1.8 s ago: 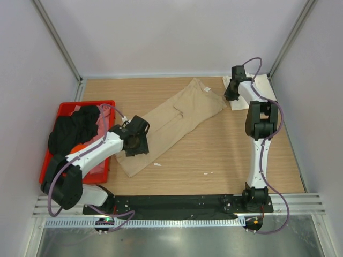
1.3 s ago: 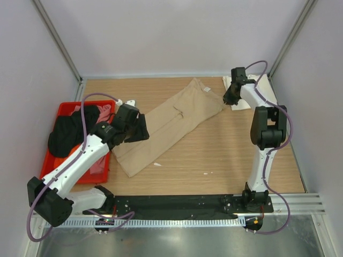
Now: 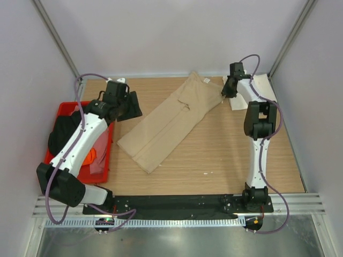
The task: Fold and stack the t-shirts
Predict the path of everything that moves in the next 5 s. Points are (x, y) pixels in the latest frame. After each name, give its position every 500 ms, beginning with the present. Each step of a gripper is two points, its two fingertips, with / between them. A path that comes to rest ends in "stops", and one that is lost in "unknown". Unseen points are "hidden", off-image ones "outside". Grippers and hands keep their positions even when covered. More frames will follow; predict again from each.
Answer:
tan t-shirt: (173, 122) (173, 122) (173, 122) (177, 127) (182, 134) (186, 139) stops
robot's left gripper: (130, 116)/(141, 113) (121, 111)/(131, 106) (122, 112)/(131, 108) (121, 117)/(131, 113) (129, 136)/(140, 133) (154, 154)/(162, 153) (170, 176)/(178, 177) (176, 180)/(184, 182) (177, 184)/(184, 185) (178, 185)/(182, 186) (180, 186)/(180, 186)
robot's right gripper: (222, 95)/(225, 96) (187, 113)/(189, 114) (154, 151)/(157, 151) (156, 162)/(158, 162) (187, 178)/(189, 177) (192, 159)/(195, 159) (196, 118)/(198, 118) (194, 120)/(197, 121) stops

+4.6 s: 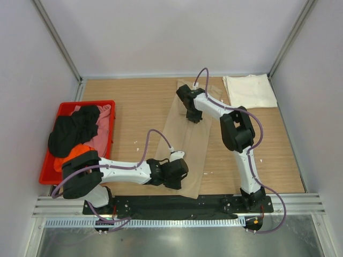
robot's left gripper: (179, 186)/(180, 186) (180, 186)/(180, 186) (179, 184)/(179, 184) (178, 183)/(178, 183) (177, 183)/(177, 183) (173, 183)/(174, 184) (179, 181)/(184, 183) (186, 185)/(191, 187) (188, 185)/(192, 187) (190, 186)/(194, 188) (194, 188)/(199, 190)
robot's right gripper: (196, 122)/(196, 122) (196, 122)/(196, 122) (196, 122)/(196, 122) (195, 121)/(195, 121) (194, 117)/(194, 117) (194, 117)/(194, 117) (194, 114)/(198, 115) (211, 101)/(215, 103) (216, 100)/(219, 102) (219, 99)/(221, 99) (223, 91)/(223, 91)

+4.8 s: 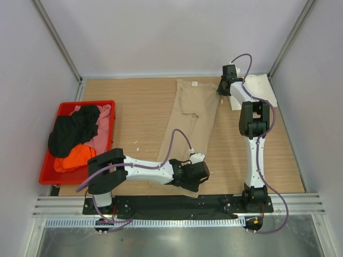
tan t-shirt: (186, 139) (188, 140) (188, 140) (188, 140) (188, 140) (188, 140) (189, 140) (190, 141) (190, 141) (191, 138) (193, 128)
robot's left gripper: (193, 187)/(197, 189) (196, 186)/(203, 188) (156, 157)/(166, 158) (148, 176)/(158, 176) (150, 181)/(158, 181) (152, 184)/(158, 184) (154, 184)/(156, 184) (157, 189)/(163, 189) (160, 189)/(160, 189) (163, 183)/(163, 183) (165, 158)/(165, 158)
robot's right gripper: (221, 94)/(221, 94) (223, 92)/(225, 93) (213, 121)/(219, 123) (204, 177)/(210, 179) (196, 191)/(202, 193) (197, 195)/(202, 197) (199, 197)/(199, 197) (205, 196)/(205, 196) (206, 197)/(206, 197) (204, 188)/(204, 188) (213, 164)/(213, 164)

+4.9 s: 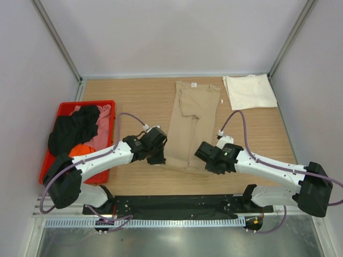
tan t-shirt: (193, 129) (193, 122) (193, 117) stops
robot's left gripper: (164, 162)/(164, 162) (172, 132)/(172, 132) (172, 117)/(172, 117) (173, 115)/(173, 115) (173, 113)/(175, 113) (173, 117)/(175, 116) (178, 116)/(180, 116) (168, 114)/(173, 113) (166, 131)/(173, 130) (168, 135)/(169, 135) (168, 140)/(168, 140)
robot's right gripper: (212, 168)/(212, 168) (216, 138)/(216, 138) (215, 123)/(215, 123) (216, 119)/(216, 119) (214, 114)/(216, 114) (214, 117)/(217, 117) (212, 116)/(215, 117) (214, 115)/(219, 116) (209, 138)/(216, 140) (207, 142)/(213, 144) (212, 146)/(212, 146)

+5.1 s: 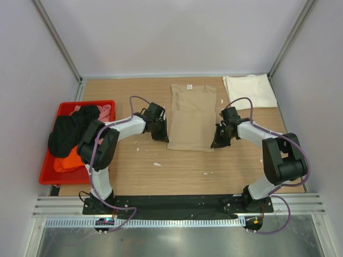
tan t-shirt: (193, 118) (193, 120) (193, 122) (194, 125) (195, 128) (195, 128) (195, 128) (191, 132) (186, 136) stops
robot's left gripper: (168, 141)/(168, 141) (170, 141)/(170, 141) (170, 149)/(170, 149) (167, 154)/(169, 154) (169, 144)/(175, 144) (175, 148)/(180, 148) (178, 156)/(183, 155) (169, 162)/(174, 161) (160, 157)/(170, 157) (152, 169)/(162, 168) (154, 172)/(163, 170)
robot's right gripper: (213, 147)/(213, 147) (215, 148)/(215, 148) (217, 151)/(217, 151) (218, 156)/(220, 157) (218, 151)/(222, 152) (220, 154)/(224, 155) (221, 159)/(222, 160) (220, 161)/(223, 162) (210, 140)/(214, 141) (206, 133)/(208, 133) (210, 138)/(217, 141)

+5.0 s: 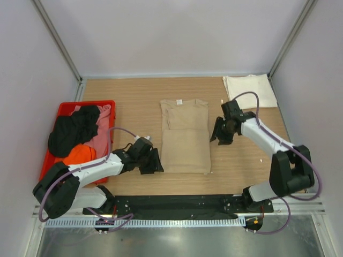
tan t-shirt: (185, 137) (185, 137) (185, 137) (185, 137) (185, 137) (186, 136) (186, 130) (187, 122) (186, 117) (185, 114) (184, 113)
robot's left gripper: (155, 172)/(163, 170) (160, 170)/(164, 169) (161, 170)/(163, 170) (160, 172)/(166, 171) (163, 172)/(163, 171) (166, 167)/(166, 167) (166, 146)/(166, 146) (167, 115)/(167, 115) (162, 105)/(162, 105) (161, 101)/(161, 101) (160, 98)/(163, 96)
robot's right gripper: (211, 141)/(218, 144) (209, 169)/(216, 173) (206, 170)/(213, 174) (209, 172)/(209, 172) (208, 172)/(208, 172) (214, 165)/(214, 165) (213, 144)/(213, 144) (213, 108)/(213, 108) (206, 96)/(206, 96) (204, 94)/(204, 94) (201, 94)/(202, 95)

